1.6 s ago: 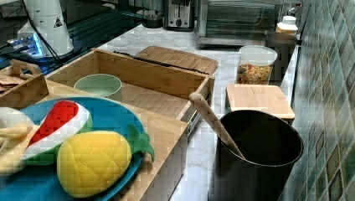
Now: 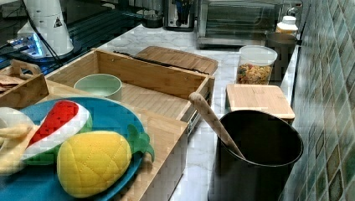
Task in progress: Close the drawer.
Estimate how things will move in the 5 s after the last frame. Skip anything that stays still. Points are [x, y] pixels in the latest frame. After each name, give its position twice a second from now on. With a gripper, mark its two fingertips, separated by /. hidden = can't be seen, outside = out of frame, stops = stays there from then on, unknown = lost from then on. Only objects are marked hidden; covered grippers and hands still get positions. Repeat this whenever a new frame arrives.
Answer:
wooden drawer with black handle: [133, 91] [133, 91] [133, 91] [133, 91] [133, 91] [133, 91] [131, 93] [123, 99] [106, 117] [86, 137] [82, 141]
light green bowl: [98, 91] [98, 91] [98, 91] [98, 91] [98, 91] [98, 91] [95, 93] [88, 98] hidden hidden hidden
black robot gripper: [179, 26]/[185, 24] [182, 35]/[187, 33] [185, 44]/[189, 43] [187, 53]/[191, 53] [180, 59]/[183, 58] [170, 63]/[173, 63] [161, 68]/[165, 68] [155, 74]/[159, 73] [143, 87]/[147, 87] [129, 102]/[134, 102] [126, 106]/[131, 105]

